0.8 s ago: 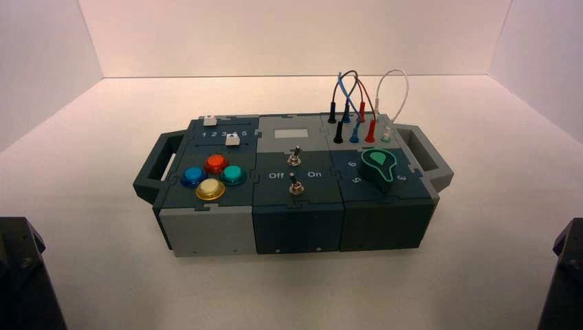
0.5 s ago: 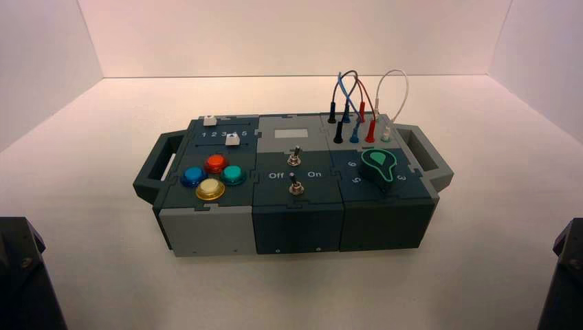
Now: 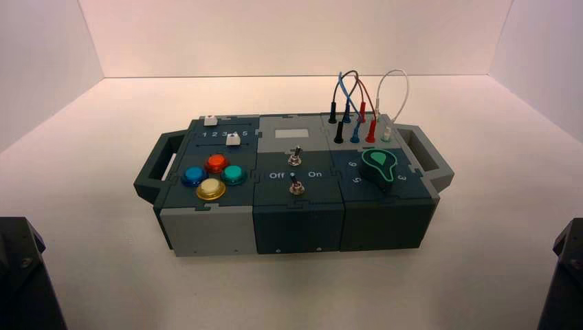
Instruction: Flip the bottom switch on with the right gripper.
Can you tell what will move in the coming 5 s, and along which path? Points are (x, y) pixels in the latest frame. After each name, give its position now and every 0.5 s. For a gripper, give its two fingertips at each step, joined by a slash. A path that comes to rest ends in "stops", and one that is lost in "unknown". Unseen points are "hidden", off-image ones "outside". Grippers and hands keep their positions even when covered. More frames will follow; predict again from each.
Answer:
robot's left gripper: outside outside outside (140, 57)/(141, 57) (159, 122)/(159, 122) (162, 154)/(163, 154) (167, 166)/(168, 166) (173, 165)/(173, 165) stops
robot's right gripper: outside outside outside (415, 13)/(416, 13) (376, 56)/(377, 56) (335, 95)/(335, 95) (314, 133)/(314, 133) (285, 154)/(285, 154) (266, 165)/(267, 165) (262, 177)/(263, 177) (271, 188)/(272, 188)

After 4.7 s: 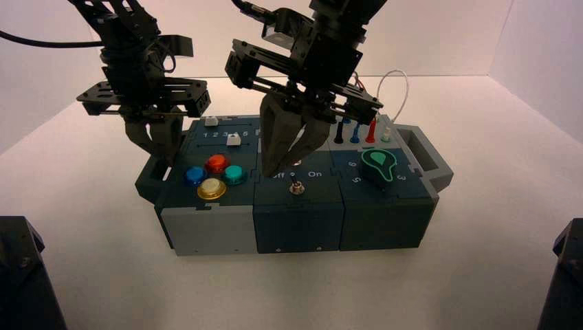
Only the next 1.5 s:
robot's right gripper: (264, 178)/(265, 179) (272, 187)/(273, 187) (280, 189)/(281, 189) (295, 180)/(295, 180)

